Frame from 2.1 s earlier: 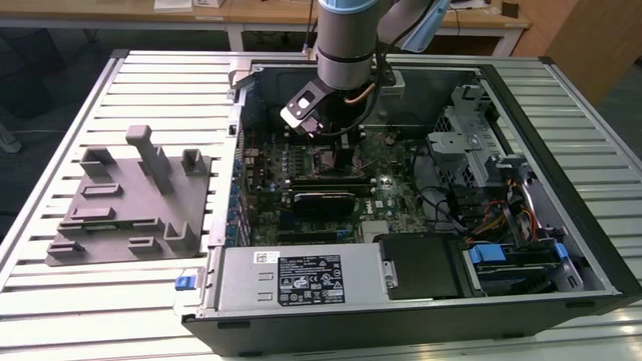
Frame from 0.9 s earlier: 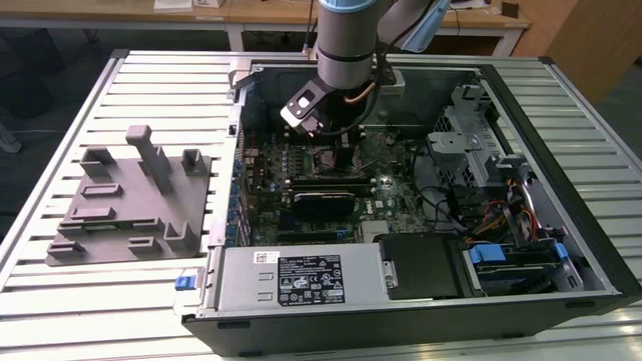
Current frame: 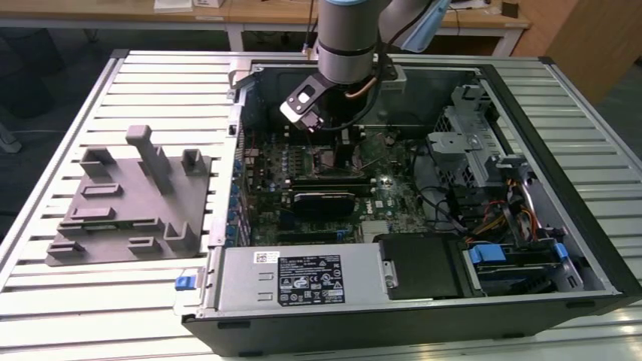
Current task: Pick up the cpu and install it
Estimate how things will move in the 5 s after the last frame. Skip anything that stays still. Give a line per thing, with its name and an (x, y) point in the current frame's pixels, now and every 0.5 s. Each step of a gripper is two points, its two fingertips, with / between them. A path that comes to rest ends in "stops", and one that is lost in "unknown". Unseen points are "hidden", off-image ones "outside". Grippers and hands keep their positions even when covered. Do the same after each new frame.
gripper: (338, 171)/(336, 153) (338, 166)/(336, 156) (337, 162)/(337, 158) (337, 159)/(337, 158) (337, 157)/(337, 157) (337, 156)/(337, 155) (338, 154)/(338, 154) stops

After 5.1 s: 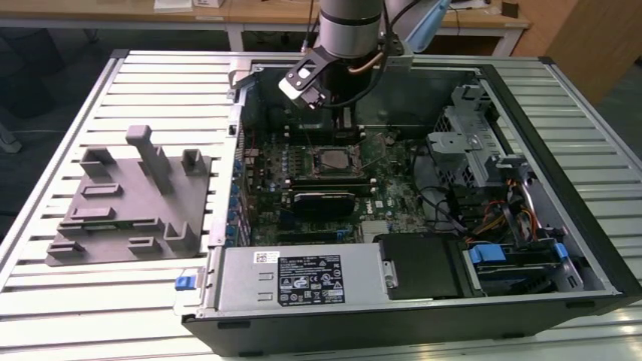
gripper: (338, 148)/(338, 148) (338, 147)/(338, 147) (339, 144)/(339, 144) (339, 143)/(339, 142) (339, 144)/(339, 144) (344, 144)/(344, 144) (345, 141)/(345, 141) stops

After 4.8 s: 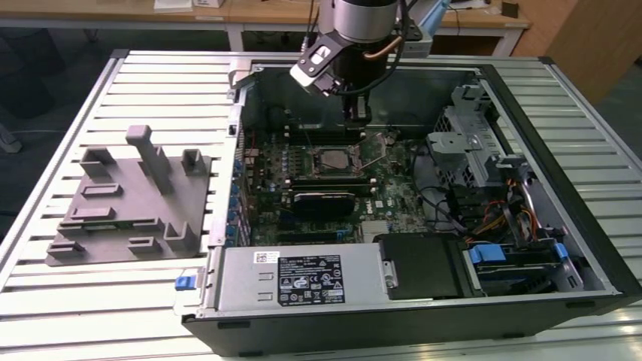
gripper: (349, 141)/(349, 141) (349, 141)/(349, 141) (350, 141)/(350, 141) (350, 141)/(350, 141) (351, 141)/(351, 141) (352, 141)/(352, 141) (354, 141)/(354, 141) (354, 139)/(354, 139) (359, 139)/(359, 139) stops

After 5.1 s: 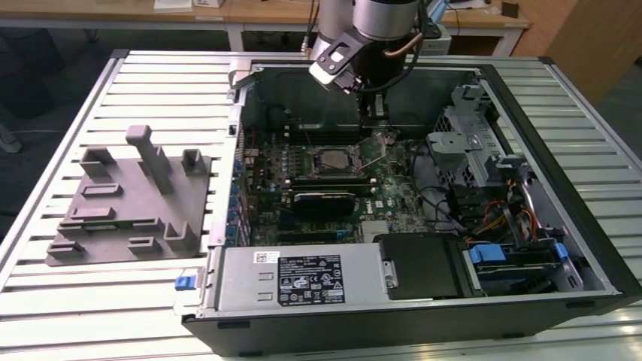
gripper: (364, 140)/(364, 140) (366, 140)/(365, 140) (368, 139)/(368, 139) (373, 137)/(372, 137) (375, 138)/(375, 138) (380, 138)/(380, 138) (383, 139)/(383, 139) (386, 140)/(386, 140) (389, 140)/(389, 140) stops

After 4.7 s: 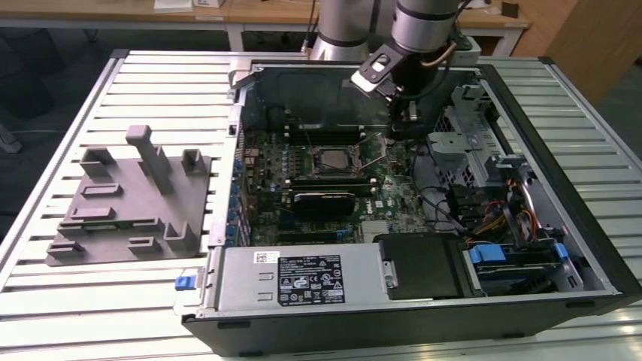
metal CPU socket load plate: (371, 151) (370, 151) (369, 151) (368, 150) (367, 150) (365, 149) (363, 148) (361, 147) (360, 146) (357, 146) (355, 146)
gripper: (392, 142)/(392, 141) (392, 144)/(391, 144) (390, 146)/(390, 146) (387, 147)/(387, 147) (382, 147)/(382, 147) (378, 147)/(378, 147) (376, 147)/(376, 147) (375, 147)/(375, 147) (373, 148)/(373, 147) (369, 148)/(369, 148) (365, 148)/(365, 148)

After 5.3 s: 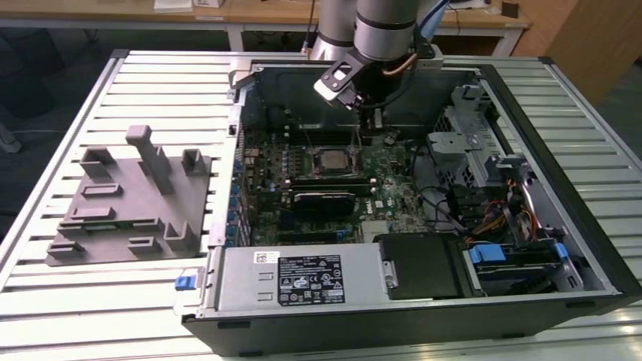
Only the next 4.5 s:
metal CPU socket load plate: (353, 146) (339, 156) (334, 159) stops
gripper: (363, 148)/(363, 148) (360, 148)/(360, 148) (356, 149)/(356, 149) (350, 150)/(350, 150) (349, 151)/(349, 150) (345, 151)/(345, 151) (342, 152)/(342, 151) (336, 153)/(336, 153) (332, 158)/(332, 157) (324, 160)/(324, 159)

